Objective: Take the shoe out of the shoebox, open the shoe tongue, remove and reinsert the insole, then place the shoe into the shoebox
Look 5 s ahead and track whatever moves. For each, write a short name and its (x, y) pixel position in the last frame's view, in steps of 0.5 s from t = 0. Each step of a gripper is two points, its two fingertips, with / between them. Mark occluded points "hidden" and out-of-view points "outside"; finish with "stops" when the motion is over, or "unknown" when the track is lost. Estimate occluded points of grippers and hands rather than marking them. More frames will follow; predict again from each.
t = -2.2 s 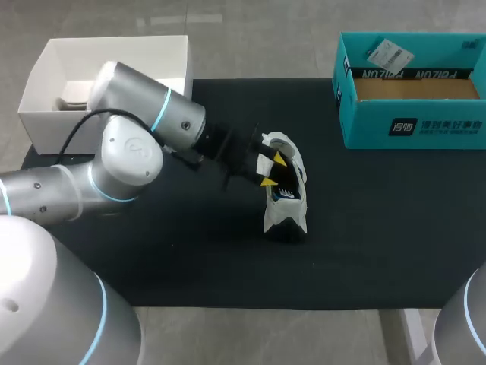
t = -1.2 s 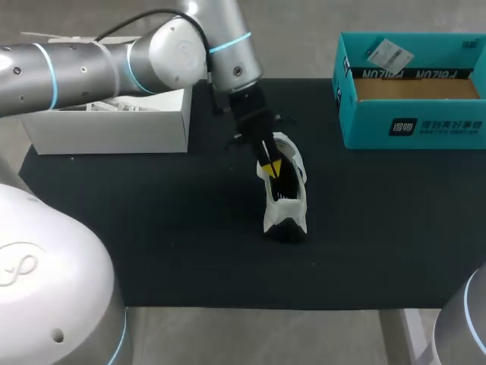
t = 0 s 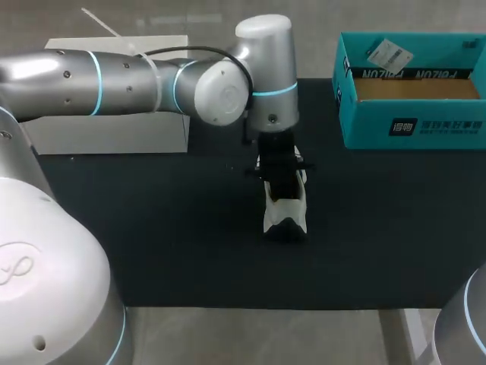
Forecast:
left gripper: (282, 208)/(286, 207) (283, 209)/(287, 209) (283, 209)/(288, 209) (283, 204)/(288, 204) (282, 191)/(286, 191) (275, 184)/(290, 183) (264, 183)/(304, 180) (266, 170)/(301, 166) (273, 169)/(292, 167) (280, 169)/(285, 168) (284, 167)/(288, 165)

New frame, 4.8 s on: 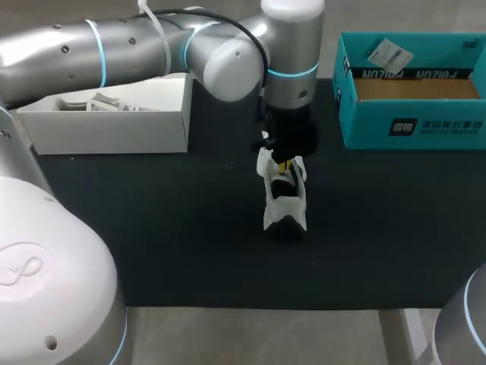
white sneaker with black logo: (283, 185) (283, 185) (283, 185) (283, 185) (283, 185) (283, 185) (283, 185) (283, 185) (282, 184) (280, 168) (283, 134)
left gripper: (283, 171)/(288, 169) (284, 162)/(288, 160) (284, 162)/(288, 160) (285, 162)/(289, 160) (288, 165)/(290, 161) (287, 181)/(292, 164) (294, 203)/(297, 172) (293, 226)/(296, 188) (290, 231)/(293, 208) (293, 217)/(293, 207) (294, 186)/(294, 179)

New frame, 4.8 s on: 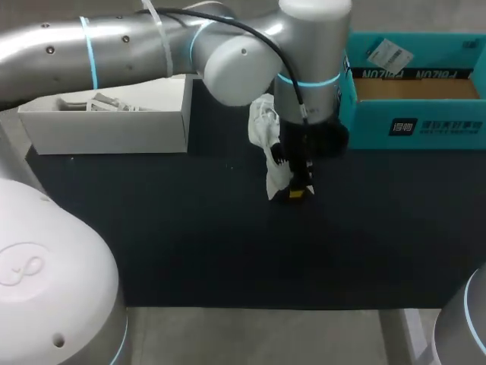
white sneaker with black logo: (279, 146) (289, 115) (289, 109) (277, 92) (223, 67) (176, 45) (150, 32) (128, 26) (105, 19) (90, 15) (80, 11)
left gripper: (296, 198)/(296, 191) (290, 168)/(291, 162) (291, 165)/(292, 158) (268, 138)/(270, 132) (206, 108)/(210, 102) (153, 81)/(158, 76) (129, 65)/(134, 61) (104, 56)/(109, 52) (79, 47)/(84, 43) (62, 41)/(67, 37) (50, 38)/(56, 34)

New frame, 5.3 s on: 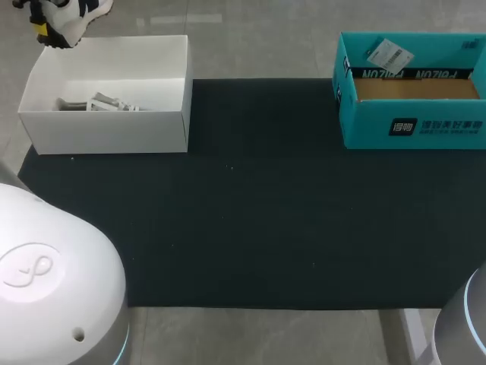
white sneaker with black logo: (74, 9) (84, 9) (93, 12) (98, 21) (104, 33) (109, 52) (112, 68) (113, 80) (114, 85) (116, 89) (116, 90)
left gripper: (43, 36)/(49, 32) (38, 31)/(44, 28) (36, 29)/(42, 26) (37, 30)/(44, 27) (41, 36)/(48, 34) (47, 50)/(54, 48) (53, 66)/(60, 65) (57, 78)/(64, 76) (57, 80)/(71, 80) (55, 80)/(81, 82) (50, 79)/(82, 82)

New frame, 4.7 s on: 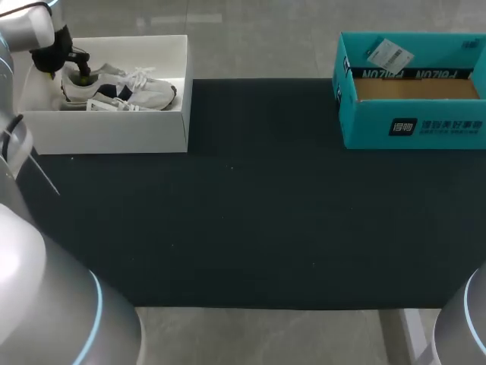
white sneaker with black logo: (109, 116) (109, 116) (109, 116) (109, 116) (109, 116) (109, 116) (109, 116) (110, 114) (111, 108) (106, 95) (97, 55)
left gripper: (54, 80)/(85, 83) (47, 79)/(81, 82) (41, 77)/(76, 81) (34, 76)/(72, 80) (35, 88)/(71, 94) (40, 102)/(72, 106) (35, 106)/(67, 110) (43, 113)/(66, 115) (51, 113)/(60, 114) (45, 95)/(52, 96) (33, 50)/(40, 50)

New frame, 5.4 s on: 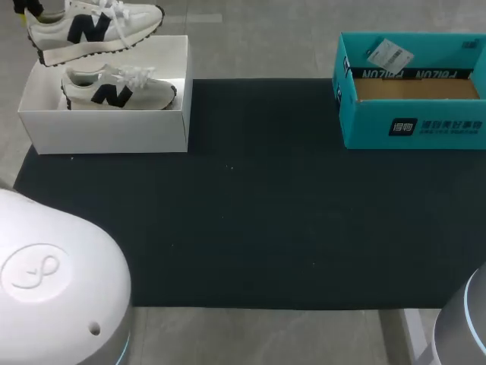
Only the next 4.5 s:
white sneaker with black logo: (91, 30) (95, 24) (126, 27) (163, 43) (200, 68) (229, 90) (257, 112) (284, 133) (284, 163) (283, 186)
left gripper: (24, 25)/(31, 24) (29, 18)/(36, 17) (57, 18)/(64, 17) (89, 32)/(96, 30) (124, 51)/(132, 51) (153, 72)/(161, 72) (180, 93)/(189, 94) (208, 115)/(217, 116) (212, 152)/(221, 153) (215, 182)/(224, 182)

